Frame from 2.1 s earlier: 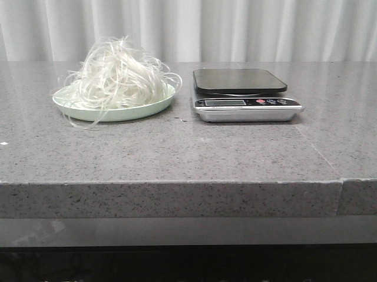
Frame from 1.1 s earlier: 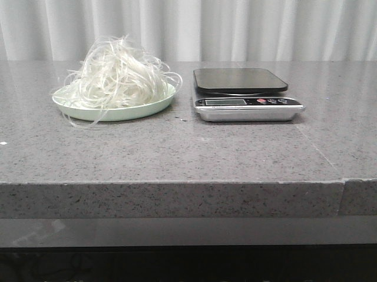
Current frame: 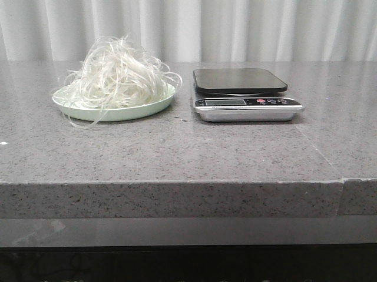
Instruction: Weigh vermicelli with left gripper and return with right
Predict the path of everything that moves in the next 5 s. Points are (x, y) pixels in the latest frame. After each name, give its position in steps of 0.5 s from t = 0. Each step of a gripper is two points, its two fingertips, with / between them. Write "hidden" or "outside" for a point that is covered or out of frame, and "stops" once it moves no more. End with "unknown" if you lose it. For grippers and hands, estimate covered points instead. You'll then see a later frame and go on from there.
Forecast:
white vermicelli bundle: (117, 80) (117, 80) (117, 80) (117, 80) (117, 80) (117, 82) (117, 82) (114, 58) (150, 12) (205, 27) (229, 46)
left gripper: outside outside outside outside (74, 12)/(119, 16) (90, 61)/(132, 70) (106, 63)/(122, 68) (110, 20)/(120, 24) outside outside outside

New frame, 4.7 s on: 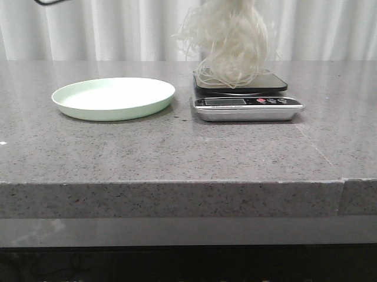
white vermicelli bundle: (230, 41) (229, 50) (229, 53) (229, 53) (229, 53) (229, 53) (229, 53) (229, 53) (229, 54) (229, 56) (233, 24)
right gripper: outside outside outside outside outside outside outside outside (224, 42)/(254, 39) (228, 55)/(242, 50) outside

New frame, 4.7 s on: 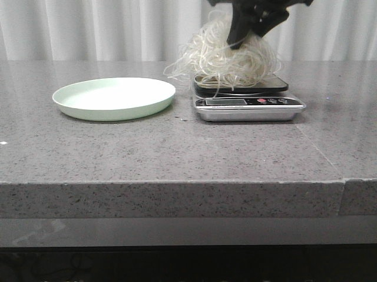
white vermicelli bundle: (230, 54) (232, 3) (130, 19) (122, 66) (122, 76) stops
right gripper: (232, 48)/(246, 44) outside outside (113, 61)/(128, 56) outside outside outside outside outside outside outside

